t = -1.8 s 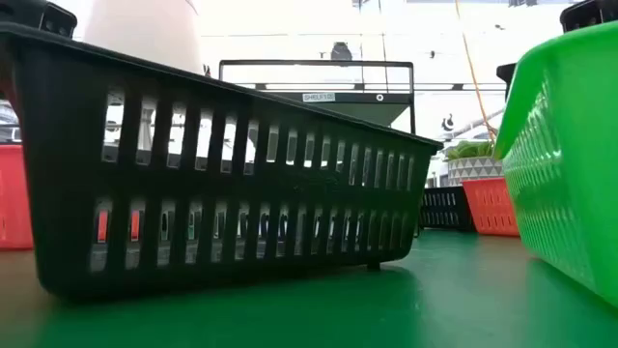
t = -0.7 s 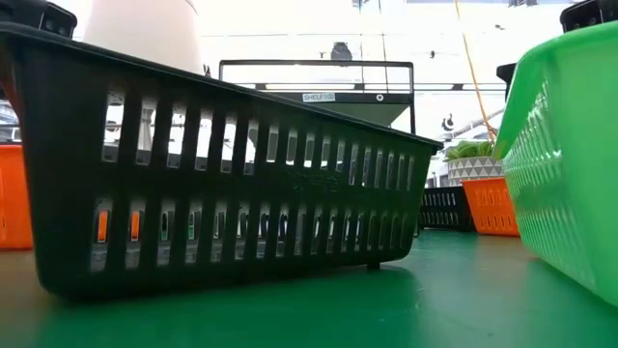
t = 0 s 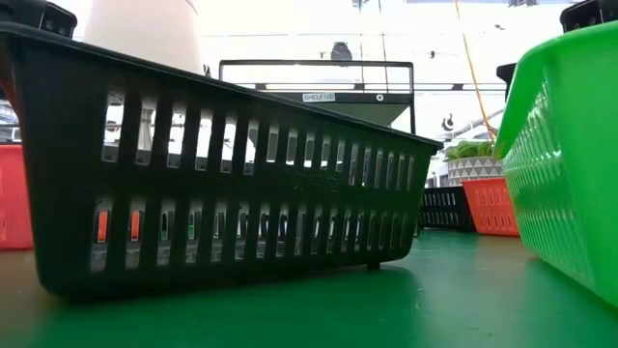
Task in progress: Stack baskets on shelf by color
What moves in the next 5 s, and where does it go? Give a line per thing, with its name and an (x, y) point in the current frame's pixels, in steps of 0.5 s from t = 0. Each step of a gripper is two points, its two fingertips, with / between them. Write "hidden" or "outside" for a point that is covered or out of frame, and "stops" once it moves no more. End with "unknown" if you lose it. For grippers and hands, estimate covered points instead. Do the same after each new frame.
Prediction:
robot's left gripper: (140, 84)/(137, 83) (140, 84)/(137, 83) (140, 84)/(137, 83) (140, 84)/(137, 83) (141, 82)/(137, 81) (141, 78)/(137, 77) (141, 77)/(137, 75) (131, 5)/(128, 2) outside outside (218, 4)/(215, 1)
robot's right gripper: (505, 87)/(505, 87) (505, 86)/(505, 86) (505, 86)/(504, 86) (503, 67)/(503, 67) outside outside outside outside outside (427, 43)/(427, 43) (427, 131)/(427, 131)

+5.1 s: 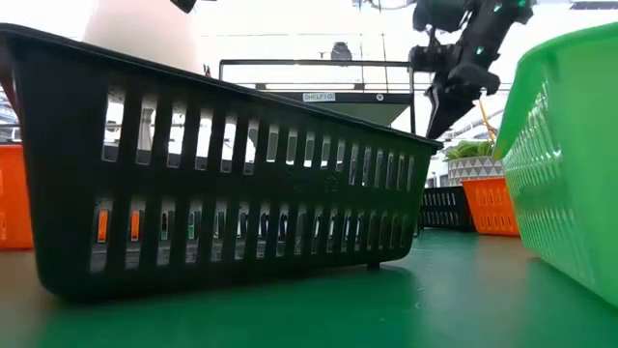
black slotted plastic basket: (440, 209) (440, 209) (440, 209) (440, 209) (440, 208) (440, 208) (440, 207) (441, 180) (424, 125) (381, 78) (322, 32)
robot's left gripper: (221, 2)/outside outside outside outside outside outside outside outside outside outside outside
robot's right gripper: (427, 143)/(427, 143) (440, 178)/(435, 177) (446, 185)/(440, 184) (447, 195)/(440, 193) (442, 206)/(441, 206) (441, 199)/(437, 197) (442, 198)/(440, 198) (445, 162)/(445, 162) (434, 99)/(434, 99) (399, 57)/(399, 57) (345, 28)/(345, 28)

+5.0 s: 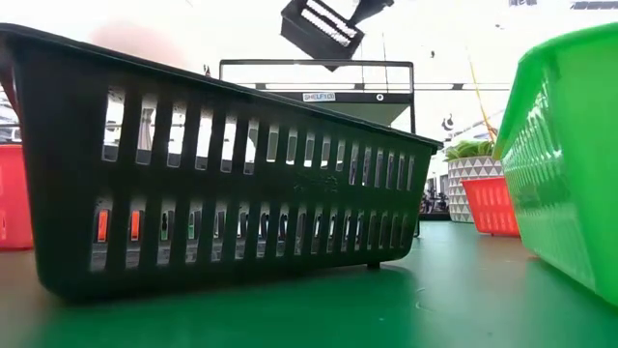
black slotted plastic basket: (322, 32) (308, 51) (306, 86) hidden hidden hidden hidden hidden hidden hidden hidden
robot's right gripper: (345, 28)/(345, 28) (325, 55)/(325, 55) (336, 100)/(336, 100) (343, 114)/(343, 114) (344, 126)/(343, 130) (335, 100)/(336, 107) (345, 61)/(347, 66) (359, 106)/(359, 106) (353, 124)/(353, 124) (345, 131)/(345, 131) (342, 124)/(342, 124)

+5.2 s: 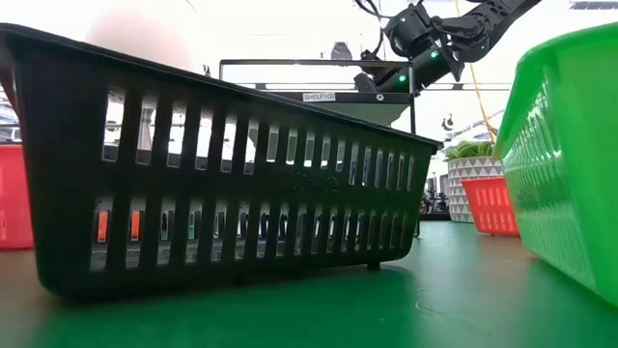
orange slotted plastic basket: (60, 197) (60, 197) (60, 197) (60, 197) (60, 197) (60, 197) (60, 197) (57, 181) (103, 118) (182, 28) (243, 36)
robot's left gripper: outside outside (157, 61)/(153, 58) (94, 127)/(83, 113) (59, 179)/(43, 172) (34, 192)/(26, 186) (20, 209)/(21, 201) (26, 190)/(26, 189) (100, 75)/(99, 74) outside (253, 21)/(253, 20)
robot's right gripper: (343, 124)/(343, 124) (345, 117)/(345, 117) (371, 66)/(371, 66) (379, 51)/(379, 51) (382, 56)/(382, 56) (385, 62)/(385, 62) (385, 62)/(385, 62) (385, 62)/(385, 62) (385, 62)/(385, 62) (388, 66)/(388, 66) (389, 67)/(389, 67)

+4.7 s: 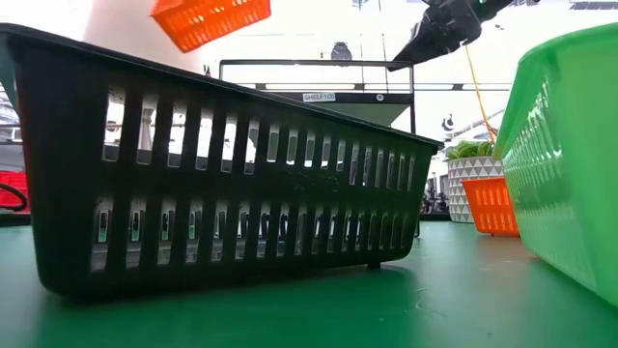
orange slotted plastic basket: (211, 15) (265, 50) (282, 73) (300, 96) (303, 99) (302, 99) (303, 99) (310, 99) (323, 101) stops
robot's left gripper: outside (271, 39)/(271, 39) (298, 88)/(298, 87) (307, 97)/(307, 96) (307, 87)/(307, 85) (253, 68)/(253, 68) (243, 111)/(243, 111) (265, 100)/(265, 100) (270, 111)/(270, 110) (268, 110)/(269, 110) (252, 91)/(252, 91)
robot's right gripper: (388, 67)/(388, 67) (393, 72)/(393, 72) (394, 74)/(394, 74) (397, 78)/(397, 78) (398, 78)/(398, 78) (399, 79)/(399, 79) (396, 76)/(396, 76) (396, 76)/(396, 76) (396, 76)/(396, 76) (379, 84)/(379, 84) (381, 105)/(381, 105)

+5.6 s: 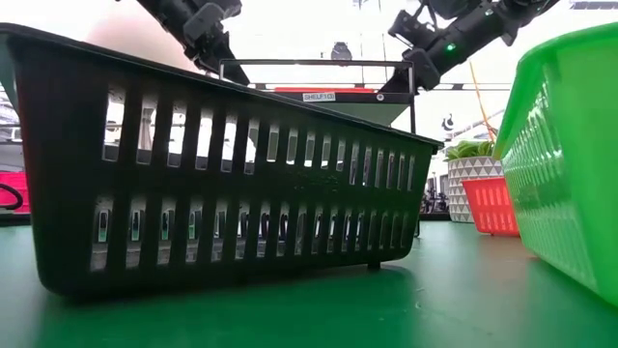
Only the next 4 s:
robot's left gripper: (251, 89)/(251, 88) (252, 85)/(252, 84) (226, 64)/(225, 63) (220, 69)/(220, 68) (226, 69)/(226, 68) (224, 61)/(223, 59) (224, 48)/(224, 47) (230, 37)/(229, 35) (232, 34)/(231, 32)
robot's right gripper: (369, 102)/(369, 102) (367, 102)/(367, 102) (392, 70)/(392, 70) (416, 44)/(416, 44) (487, 42)/(487, 43) (598, 22)/(579, 39) outside outside outside

